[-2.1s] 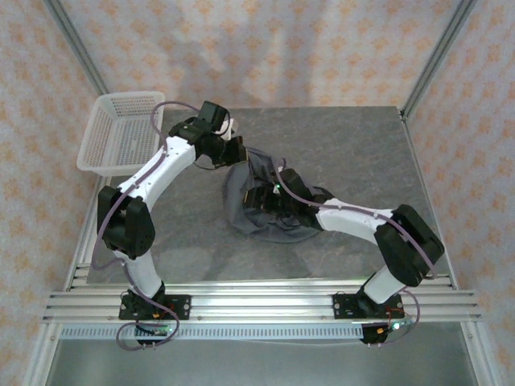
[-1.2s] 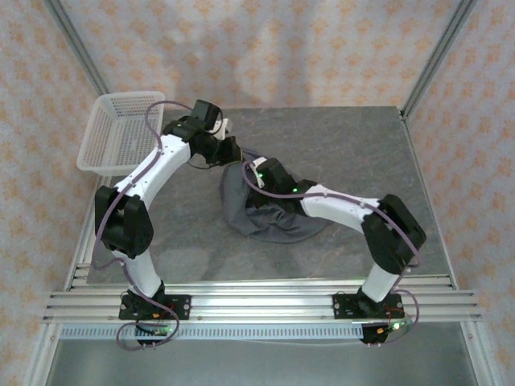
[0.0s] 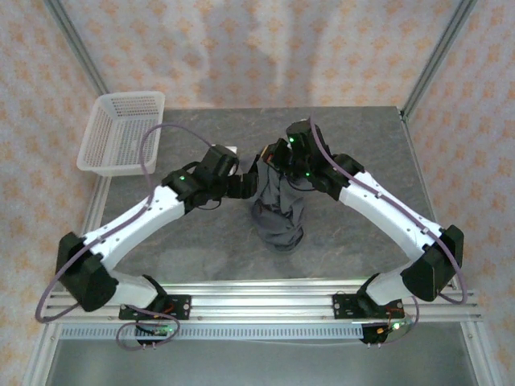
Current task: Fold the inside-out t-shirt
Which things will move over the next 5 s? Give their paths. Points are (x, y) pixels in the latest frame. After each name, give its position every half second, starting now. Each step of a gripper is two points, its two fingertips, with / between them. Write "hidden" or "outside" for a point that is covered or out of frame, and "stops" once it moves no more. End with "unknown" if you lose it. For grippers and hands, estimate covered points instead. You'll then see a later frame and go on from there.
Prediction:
dark grey t-shirt: (278, 201) (262, 201) (258, 180) (274, 151) (311, 133) (259, 185) (253, 201) (249, 207) (247, 207) (238, 210) (238, 215)
robot's left gripper: (227, 182)/(252, 183) (224, 160)/(246, 163) (236, 140)/(238, 140) (238, 108)/(238, 108) (244, 88)/(244, 88) (231, 115)/(231, 115) (230, 145)/(231, 145) (227, 133)/(228, 133) (228, 134)/(229, 134) (203, 143)/(204, 142) (196, 157)/(215, 158)
robot's right gripper: (265, 154)/(265, 154) (263, 151)/(263, 151) (264, 154)/(264, 154) (294, 114)/(294, 114) (325, 89)/(325, 89) (305, 126)/(310, 130) (258, 196)/(280, 187) (243, 190)/(259, 172) (245, 197)/(256, 181) (247, 193)/(247, 193) (256, 183)/(256, 183)

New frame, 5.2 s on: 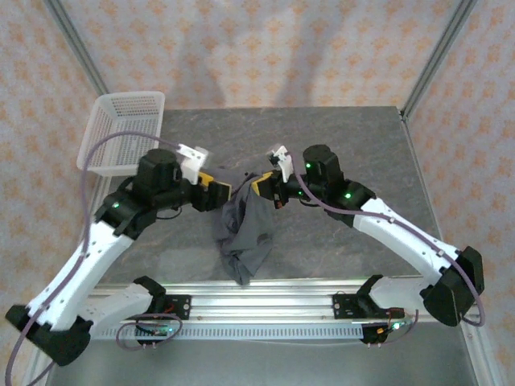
dark grey t-shirt: (240, 217) (246, 219) (252, 218) (254, 226) (253, 224) (253, 221) (254, 220) (256, 220) (258, 220) stops
robot's left gripper: (214, 178)/(230, 187) (238, 196)/(246, 203) (261, 170)/(261, 170) (264, 175)/(264, 175) (246, 167)/(246, 167) (214, 178)/(229, 176) (246, 189)/(256, 189) (256, 196)/(266, 194) (255, 163)/(255, 163) (260, 158)/(260, 158) (267, 169)/(267, 169)
robot's right gripper: (253, 184)/(253, 184) (252, 182)/(252, 182) (273, 170)/(283, 166) (268, 185)/(285, 185) (265, 203)/(266, 203) (270, 187)/(270, 187) (270, 184)/(270, 184) (271, 183)/(271, 183) (292, 192)/(293, 192) (283, 198)/(303, 187) (278, 181)/(281, 178)

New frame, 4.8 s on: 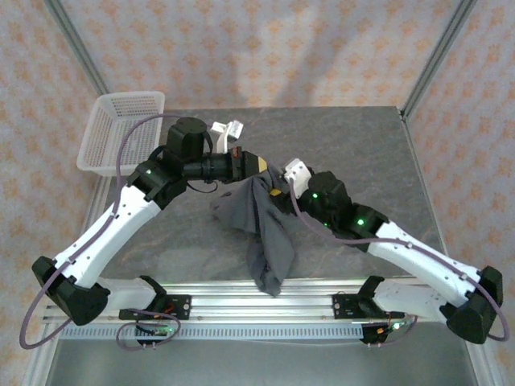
robot's left gripper: (265, 165)/(265, 165) (245, 165)/(245, 165) (215, 161)/(228, 162) (251, 184)/(262, 189) (263, 177)/(263, 177) (270, 154)/(270, 154) (271, 155)/(271, 155) (246, 146)/(246, 146) (217, 153)/(229, 149) (256, 167)/(267, 164) (260, 169)/(260, 169)
robot's right gripper: (275, 189)/(293, 173) (262, 191)/(262, 191) (274, 176)/(274, 176) (272, 176)/(272, 176) (278, 171)/(279, 170) (285, 189)/(296, 185) (278, 180)/(293, 173) (263, 183)/(263, 183) (281, 165)/(281, 165) (276, 169)/(276, 169) (283, 168)/(283, 168)

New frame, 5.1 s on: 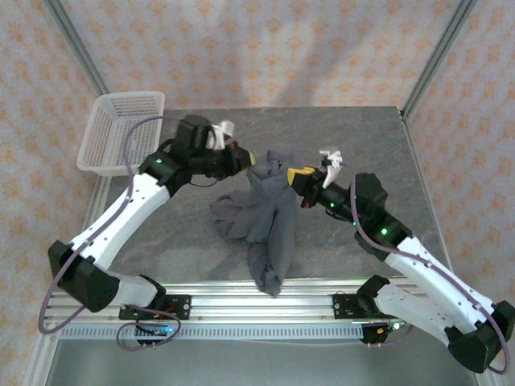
dark grey t-shirt: (262, 216) (261, 215) (260, 214) (258, 210) (264, 213) (262, 218) (251, 230) (246, 230) (251, 220) (281, 166) (271, 200)
robot's left gripper: (254, 161)/(254, 161) (256, 129)/(256, 129) (260, 139)/(260, 139) (239, 149)/(239, 149) (225, 160)/(234, 157) (244, 179)/(257, 180) (130, 143)/(159, 136) (224, 184)/(248, 180) (262, 190)/(262, 190) (236, 135)/(237, 135) (210, 200)/(226, 199)
robot's right gripper: (290, 170)/(290, 170) (296, 185)/(309, 180) (282, 157)/(299, 149) (271, 154)/(271, 154) (283, 144)/(283, 144) (297, 137)/(297, 137) (204, 201)/(215, 194) (288, 169)/(308, 174) (286, 212)/(286, 212) (318, 144)/(319, 144) (314, 205)/(326, 210)

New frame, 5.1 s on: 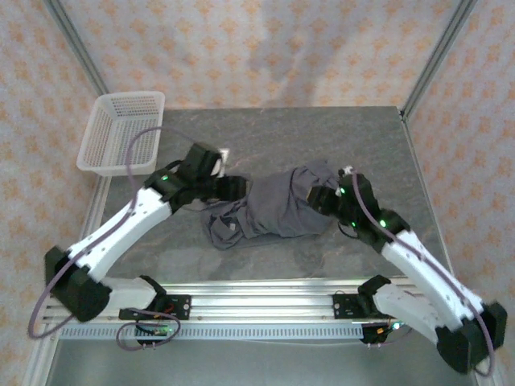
dark grey t-shirt: (270, 207) (268, 207) (266, 207) (263, 209) (260, 212) (257, 214) (258, 215) (258, 216) (259, 216) (260, 212) (262, 212)
robot's left gripper: (227, 188)/(244, 189) (261, 213)/(278, 219) (280, 184)/(280, 184) (280, 183)/(280, 183) (257, 171)/(259, 171) (222, 162)/(236, 166) (258, 200)/(268, 208) (257, 200)/(267, 206) (260, 202)/(270, 209) (271, 183)/(271, 183) (268, 192)/(268, 192)
robot's right gripper: (312, 194)/(326, 198) (307, 209)/(322, 212) (308, 212)/(324, 207) (289, 201)/(296, 195) (274, 198)/(274, 198) (274, 195)/(274, 195) (275, 196)/(275, 196) (275, 196)/(275, 196) (275, 195)/(275, 195) (283, 182)/(283, 182) (291, 184)/(301, 182)

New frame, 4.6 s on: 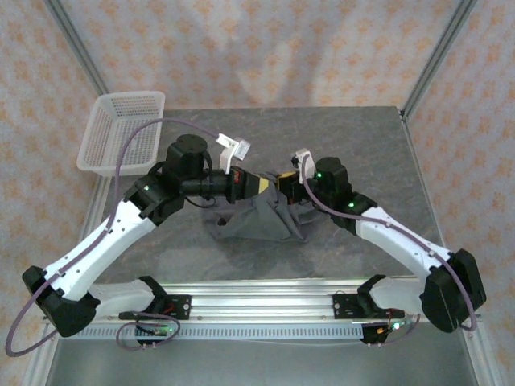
robot's left gripper: (267, 182)/(267, 182) (269, 193)/(269, 193) (270, 195)/(270, 195) (225, 193)/(225, 193) (207, 178)/(223, 178) (242, 193)/(260, 205) (260, 191)/(260, 191) (269, 177)/(269, 177) (272, 176)/(272, 176) (267, 174)/(267, 174) (236, 186)/(246, 185)
robot's right gripper: (279, 178)/(280, 178) (288, 192)/(299, 192) (281, 204)/(293, 207) (274, 189)/(274, 189) (275, 187)/(275, 187) (266, 191)/(266, 191) (277, 190)/(277, 190) (294, 194)/(301, 195) (289, 202)/(303, 203) (270, 199)/(270, 199) (272, 184)/(272, 184)

